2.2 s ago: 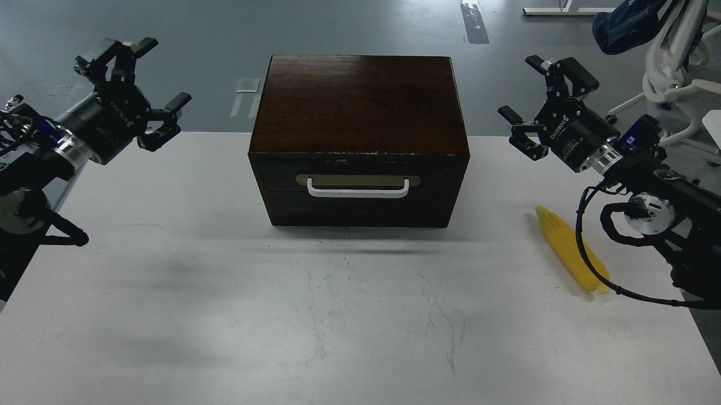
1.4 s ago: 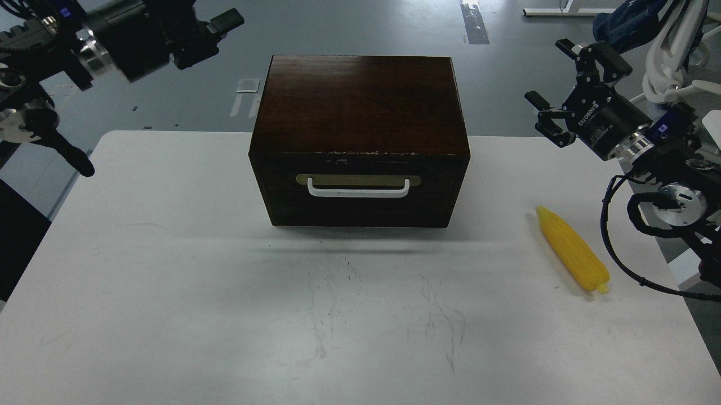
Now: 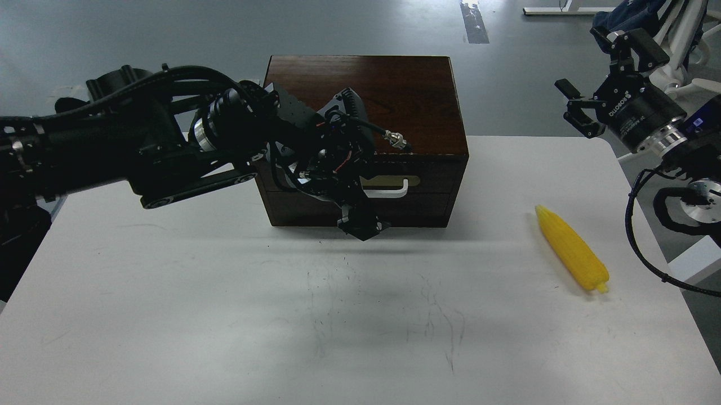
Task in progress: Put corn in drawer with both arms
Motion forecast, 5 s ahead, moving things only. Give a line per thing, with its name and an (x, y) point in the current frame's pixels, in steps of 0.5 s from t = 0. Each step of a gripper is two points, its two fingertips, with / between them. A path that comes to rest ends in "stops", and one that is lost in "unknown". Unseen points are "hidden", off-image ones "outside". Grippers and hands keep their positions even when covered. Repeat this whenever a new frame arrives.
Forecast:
dark wooden drawer with white handle: (358, 164) (358, 164) (358, 166) (358, 191) stops
robot's left gripper: (387, 226)/(375, 179) (379, 235)/(369, 189) (380, 247)/(372, 199) (397, 284)/(395, 231) (410, 288)/(409, 230) (400, 37)/(376, 57) outside/(268, 17) outside/(256, 19) outside/(254, 15) stops
robot's right gripper: (595, 29)/(560, 78) (596, 29)/(560, 79) (596, 30)/(561, 79) (596, 32)/(561, 81) (596, 32)/(561, 81) (608, 19)/(586, 70) (540, 170)/(574, 161) (532, 220)/(564, 198) (532, 232)/(560, 205) (543, 230)/(573, 204) (545, 237)/(575, 210)

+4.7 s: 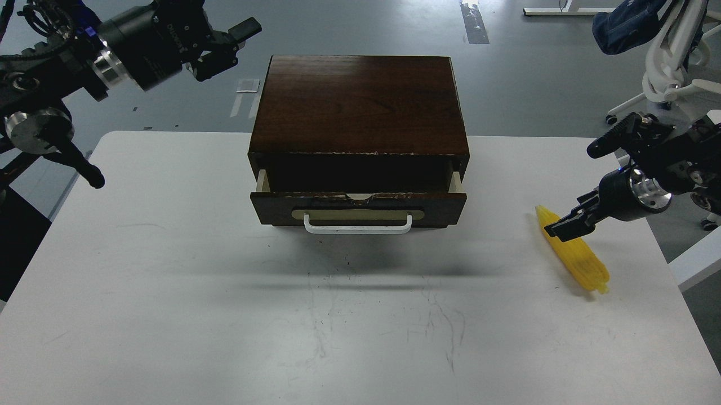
yellow corn cob: (573, 250) (573, 250) (573, 250) (573, 250) (572, 251) (565, 228) (523, 139) (404, 138) (357, 164) (356, 167) (366, 163)
robot's left gripper: outside/(253, 12) outside/(252, 5) outside/(251, 8) outside/(249, 8) outside/(249, 8) outside/(249, 9) outside/(242, 4) outside outside stops
robot's right gripper: (548, 232)/(579, 205) (538, 239)/(567, 210) (552, 240)/(581, 211) (548, 253)/(576, 224) (549, 251)/(565, 234) (553, 238)/(553, 238) (512, 137)/(512, 137) (383, 130)/(383, 130) (335, 170)/(335, 170) (340, 170)/(340, 170) (349, 170)/(349, 163)

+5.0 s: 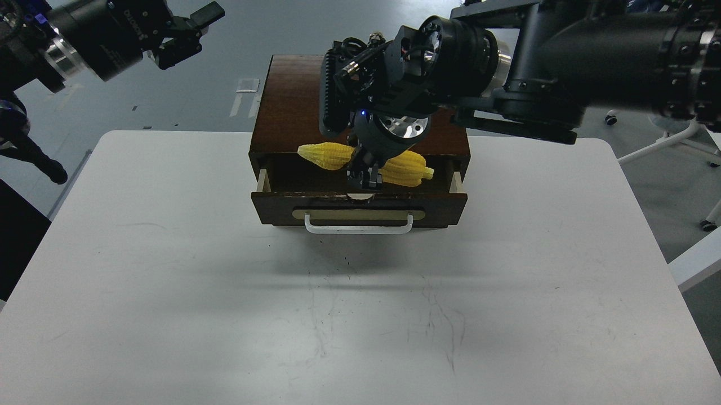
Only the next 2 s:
yellow corn cob: (366, 163) (365, 166) (354, 166) (344, 166) (340, 172)
robot's left gripper: outside outside outside outside/(215, 7) outside/(225, 55)
robot's right gripper: (349, 171)/(349, 162) (349, 187)/(350, 150) (335, 190)/(338, 135) (350, 53)/(387, 57) (484, 34)/(476, 81)

